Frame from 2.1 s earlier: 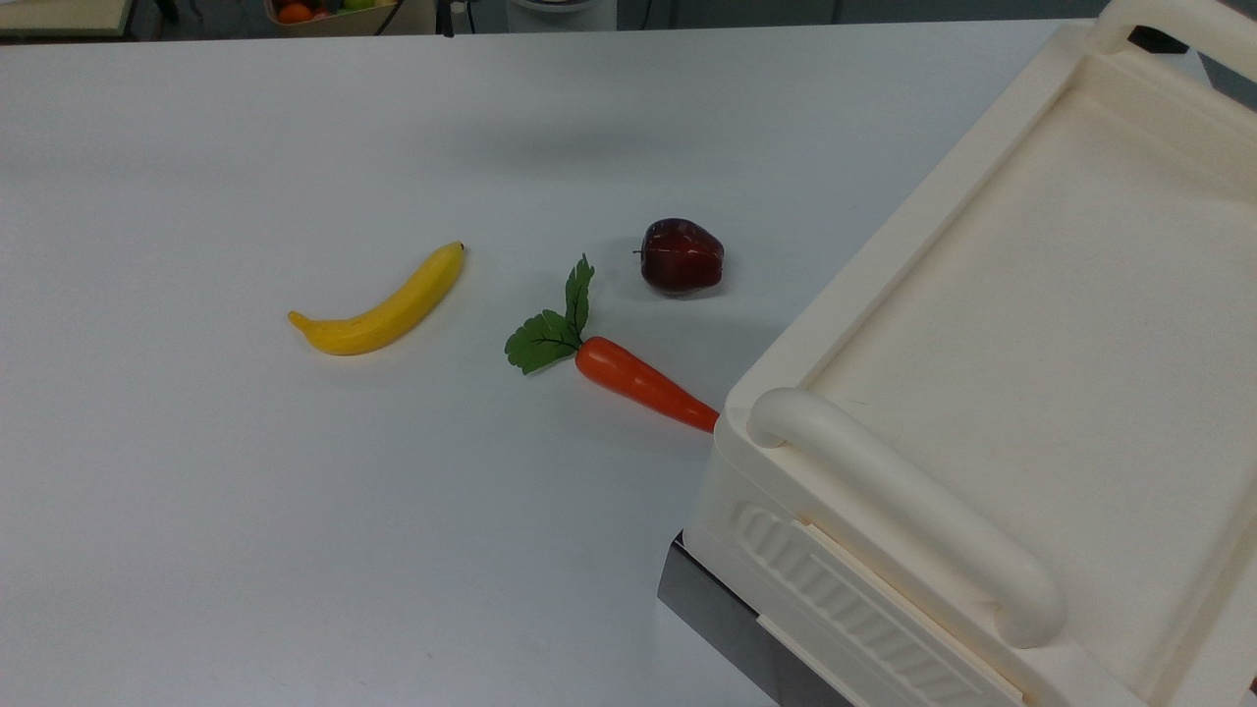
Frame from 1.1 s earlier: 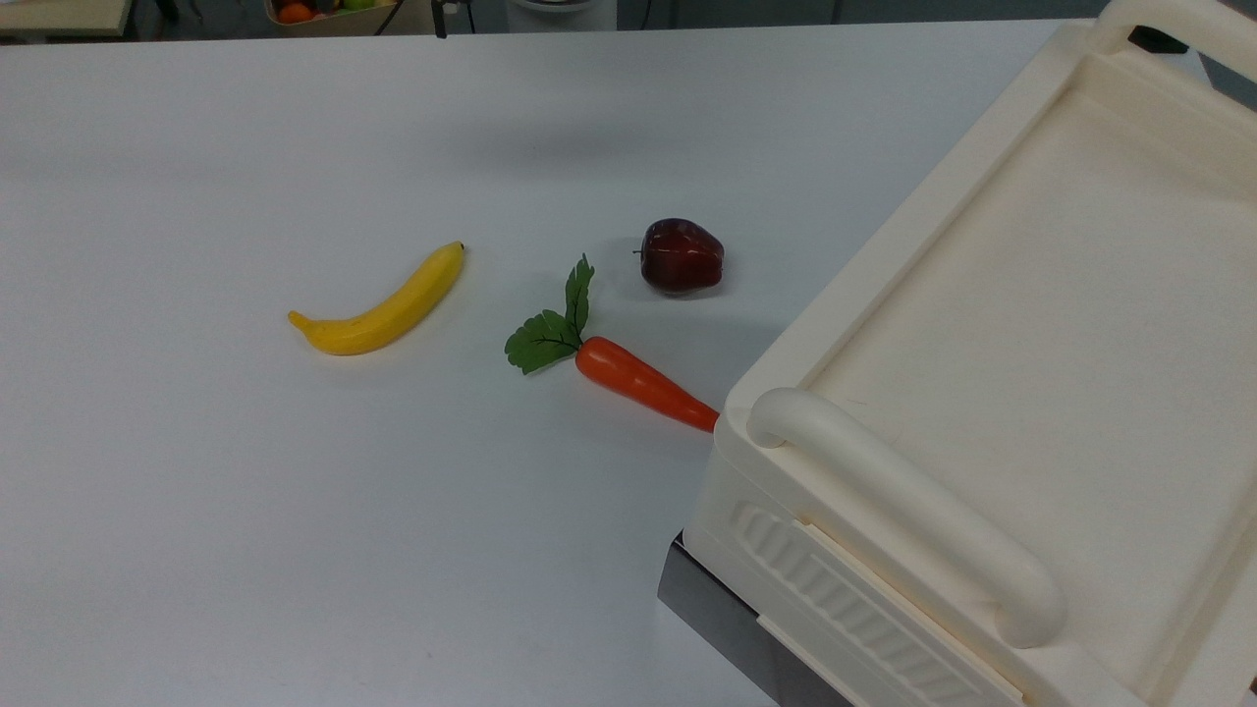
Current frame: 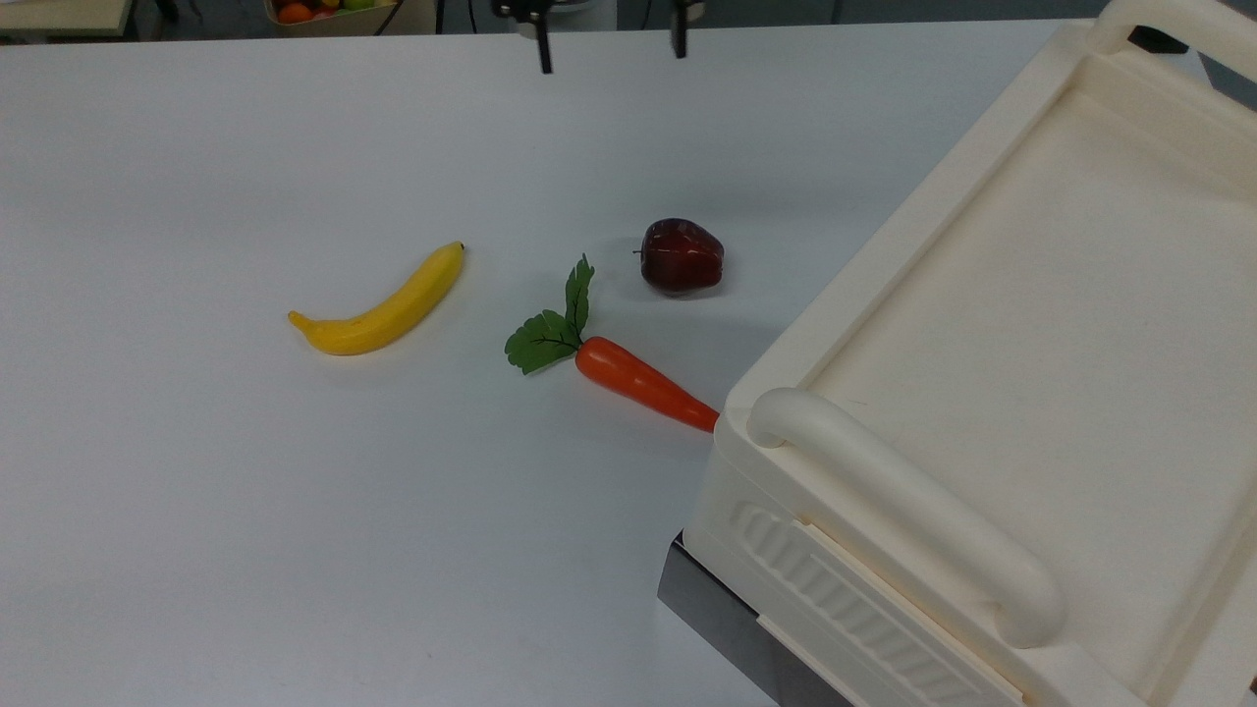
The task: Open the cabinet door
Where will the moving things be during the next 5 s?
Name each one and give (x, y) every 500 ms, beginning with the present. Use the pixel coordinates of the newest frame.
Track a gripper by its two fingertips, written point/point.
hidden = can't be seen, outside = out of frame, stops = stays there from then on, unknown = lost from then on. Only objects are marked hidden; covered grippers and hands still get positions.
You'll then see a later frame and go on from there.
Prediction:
gripper: (556, 67)/(680, 52) (673, 96)/(789, 58) (760, 121)/(857, 70) (833, 151)/(916, 94) (890, 172)/(973, 116) (928, 177)/(985, 135) (944, 172)/(971, 152) (952, 167)/(965, 158) (926, 151)/(939, 142) (881, 135)/(899, 123) (755, 93)/(831, 49)

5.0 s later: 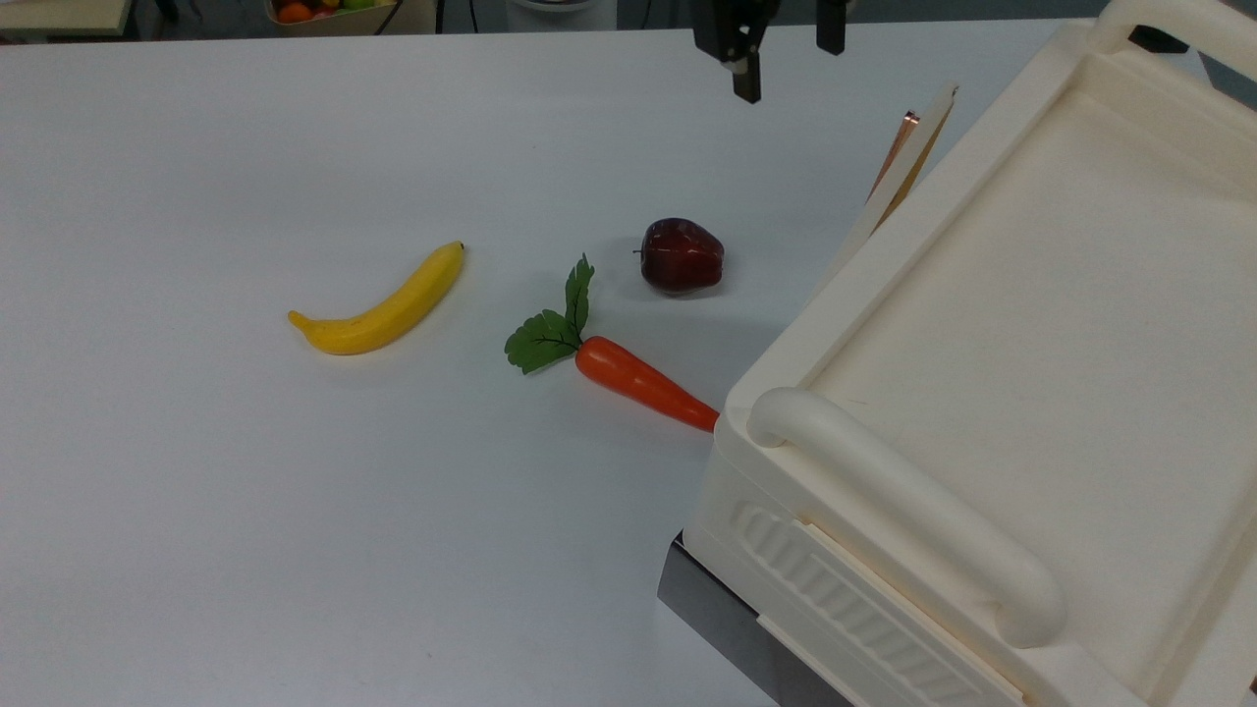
cream cabinet door with copper handle: (845, 259) (834, 255) (825, 253) (818, 250) (807, 245) (771, 242) (750, 240) (738, 240) (721, 241) (640, 268) (576, 320)
gripper: (761, 96)/(832, 55) (775, 75)/(859, 25) (910, 48)/outside (921, 93)/(1016, 33) (893, 98)/(989, 39) (835, 50)/outside (860, 37)/outside (816, 105)/(917, 57) (797, 112)/(902, 70) (752, 104)/(865, 65) (650, 124)/(769, 106)

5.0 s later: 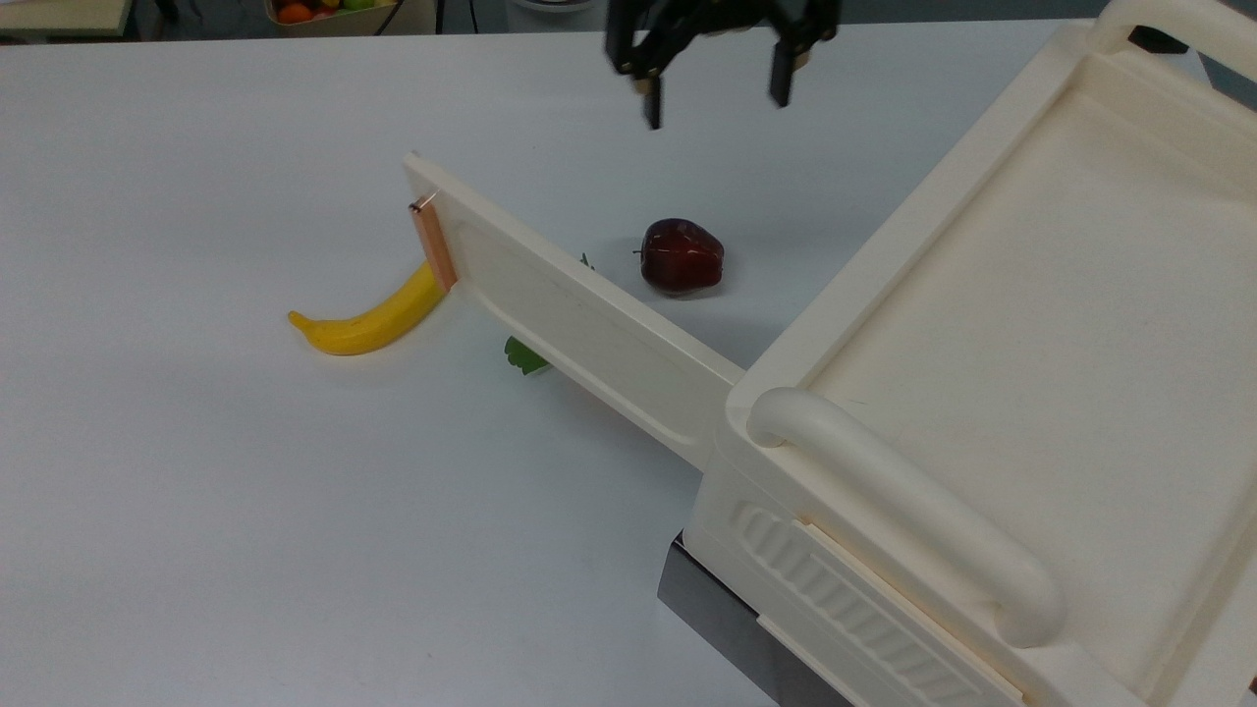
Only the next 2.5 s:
cream cabinet door with copper handle: (577, 318) (560, 341) (556, 345) (536, 371) stops
gripper: (662, 120)/(780, 99) (505, 160)/(632, 163) (405, 247)/(535, 258) (404, 255)/(527, 265) (396, 178)/(506, 186) (347, 40)/(456, 56)

